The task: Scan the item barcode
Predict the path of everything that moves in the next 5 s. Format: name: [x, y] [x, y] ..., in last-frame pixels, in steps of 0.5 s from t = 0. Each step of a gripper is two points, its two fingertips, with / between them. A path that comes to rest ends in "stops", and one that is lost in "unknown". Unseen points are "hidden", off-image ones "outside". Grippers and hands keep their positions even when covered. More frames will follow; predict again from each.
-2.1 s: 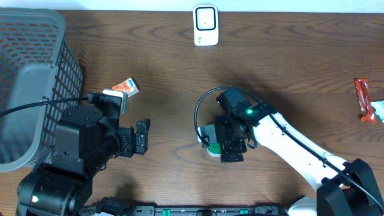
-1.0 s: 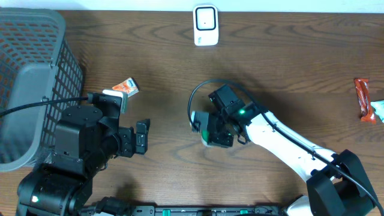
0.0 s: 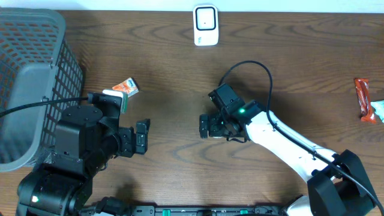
white jar with green lid: [217, 125] [218, 125] [218, 125] [219, 124] [219, 124] [224, 124] stops
robot's right gripper: [201, 130]/[228, 130] [211, 143]/[226, 119] [218, 142]/[226, 116] [218, 137]/[224, 118] [216, 133]/[227, 121] [213, 131]/[240, 127] [212, 97]/[241, 94] [222, 38]/[255, 42] [220, 86]/[250, 89] [213, 109]/[243, 106] [214, 125]/[241, 121]

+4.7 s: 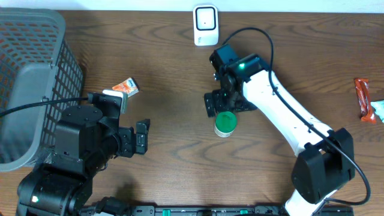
white jar with green lid: [226, 124] [226, 124] [226, 124] [226, 123] [225, 120] [221, 109] hidden [212, 38] [210, 28] [204, 17] [238, 35]
robot's right gripper: [211, 113]/[240, 109] [214, 128]/[241, 124] [213, 129]/[239, 126] [213, 134]/[235, 131] [217, 128]/[235, 126] [211, 113]/[228, 111] [208, 74]/[227, 71] [203, 43]/[223, 39] [212, 33]/[230, 30] [198, 20]/[215, 15] [199, 24]/[216, 20]

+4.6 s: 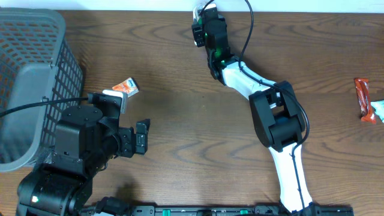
white jar with green lid: [203, 15] [247, 40] [290, 65] [330, 90] [348, 107] [352, 107] stops
robot's right gripper: [197, 19]/[214, 15] [202, 29]/[218, 25] [264, 46]/[284, 49] [324, 91]/[343, 99] [337, 107]/[361, 120] [351, 72]/[379, 90] [224, 55]/[250, 57] [160, 83]/[182, 69] [139, 105]/[160, 91] [131, 109]/[152, 95] [121, 120]/[141, 103]

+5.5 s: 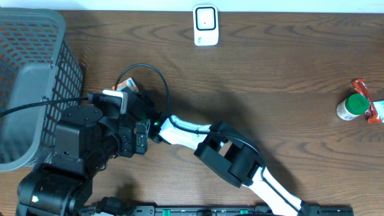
small orange and white pack: [125, 88] [123, 86] [122, 86] [122, 87] [115, 89] [114, 89] [113, 89] stops
robot's right gripper: [115, 115]/[135, 99] [116, 109]/[136, 92] [124, 100]/[143, 84] [122, 105]/[138, 86] [122, 104]/[129, 94] [125, 114]/[140, 94] [126, 118]/[131, 93] [130, 107]/[134, 86] [123, 109]/[127, 87] [122, 97]/[132, 76] [126, 85]/[126, 85]

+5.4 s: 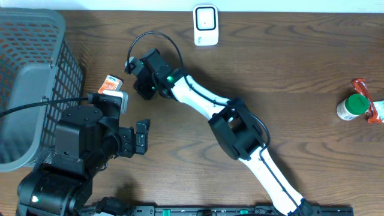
small orange and white pack: [110, 86] [110, 86] [110, 86] hidden hidden [112, 89] [113, 89] [142, 91] [185, 110] [200, 121] [200, 121]
robot's left gripper: [111, 115]/[148, 122] [112, 114]/[148, 121] [112, 106]/[149, 114] [123, 92]/[155, 99] [96, 88]/[123, 77] [108, 88]/[120, 80] [114, 85]/[115, 84] [139, 84]/[141, 83] [200, 115]/[201, 115] [199, 107]/[226, 114] [131, 96]/[169, 101]
robot's right gripper: [137, 85]/[137, 85] [178, 57]/[178, 57] [263, 50]/[295, 53] [249, 59]/[280, 59] [246, 64]/[278, 63] [246, 64]/[277, 64] [242, 66]/[273, 64] [244, 66]/[275, 65] [247, 66]/[279, 64] [251, 63]/[282, 63] [216, 97]/[245, 100]

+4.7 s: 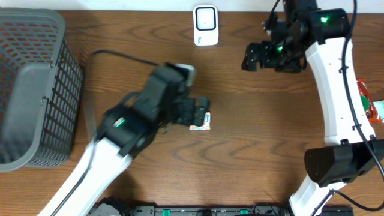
small orange and white pack: [200, 121] [200, 121] [199, 120] [196, 118] [193, 118] [191, 119] [191, 119] hidden [182, 117] stops
robot's left gripper: [177, 95]/[208, 104] [121, 102]/[160, 106] [117, 106]/[156, 110] [117, 106]/[156, 110] [117, 108]/[155, 111] [116, 110]/[155, 113] [116, 110]/[154, 114] [112, 110]/[150, 113] [108, 110]/[148, 112] [107, 114]/[146, 117] [104, 105]/[145, 106]
robot's right gripper: [242, 68]/[272, 70] [194, 114]/[221, 112] [195, 131]/[222, 127] [188, 126]/[212, 121] [180, 135]/[196, 133] [195, 113]/[195, 113] [204, 121]/[204, 121] [172, 125]/[172, 125] [172, 117]/[172, 117] [173, 115]/[173, 115] [162, 102]/[190, 99]

